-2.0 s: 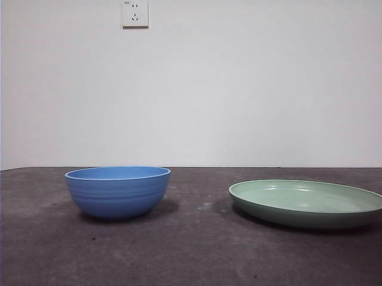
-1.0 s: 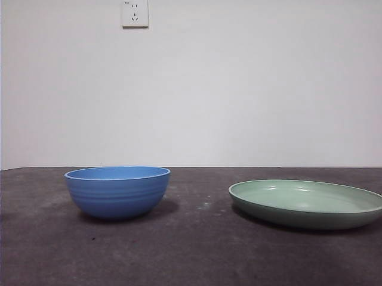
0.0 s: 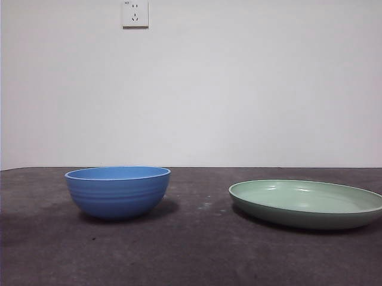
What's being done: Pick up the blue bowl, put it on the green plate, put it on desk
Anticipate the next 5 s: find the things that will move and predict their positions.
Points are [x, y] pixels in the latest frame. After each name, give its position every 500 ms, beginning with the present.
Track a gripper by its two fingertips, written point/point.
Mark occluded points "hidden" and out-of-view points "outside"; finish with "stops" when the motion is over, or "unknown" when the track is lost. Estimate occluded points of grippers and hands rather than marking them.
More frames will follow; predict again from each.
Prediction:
blue bowl: [118, 192] [118, 192] [118, 192] [118, 192] [118, 192] [118, 192] [116, 192] [187, 103] [278, 141] [290, 172] [299, 185]
left gripper: outside outside outside [18, 70]/[61, 38] [49, 114]/[92, 98] [63, 186]/[99, 178] [76, 184]/[84, 183] [144, 101]/[150, 99] [231, 140]/[236, 138] [243, 168]/[249, 166] [248, 176]/[260, 174]

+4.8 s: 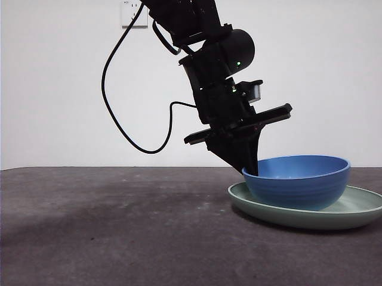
blue bowl: [297, 183] [304, 188] [304, 188] [304, 188] [304, 188] [304, 188] [304, 188] [304, 188] [304, 188] [293, 166] [242, 138]
green plate: [307, 204] [307, 204] [307, 204] [307, 204] [307, 204] [307, 204] [307, 204] [307, 204] [307, 204] [298, 183] [245, 156]
left gripper: [249, 178]/[255, 176] [247, 172]/[268, 168] [207, 45]/[228, 33] [138, 43]/[157, 22] [87, 45]/[105, 17] [93, 50]/[108, 18] [97, 44]/[113, 10] [100, 41]/[115, 6] stops
right gripper: outside outside outside outside outside outside outside [364, 174]/[380, 182] [362, 197]/[373, 202] [353, 176]/[359, 178] [302, 150]/[309, 153]

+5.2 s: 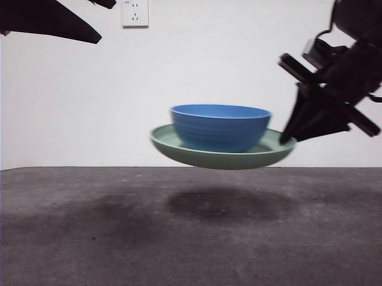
blue bowl: [221, 129] [184, 166] [171, 181] [175, 185] stops
green plate: [223, 147] [186, 184] [174, 198] [178, 201] stops
left gripper: [100, 41]/[115, 6] [100, 41]/[115, 6] [99, 42]/[114, 7] [97, 44]/[112, 8] [96, 45]/[111, 9] [96, 46]/[111, 10] [95, 46]/[110, 10] [96, 45]/[110, 11] [97, 36]/[101, 28] [96, 34]/[100, 26] [85, 14]/[90, 7]
right gripper: [282, 142]/[288, 145] [247, 180]/[253, 183] [234, 191]/[241, 193] [235, 179]/[257, 192] [275, 57]/[298, 74] [304, 24]/[326, 50] [304, 18]/[325, 47] [304, 18]/[324, 46] [311, 29]/[316, 35] stops

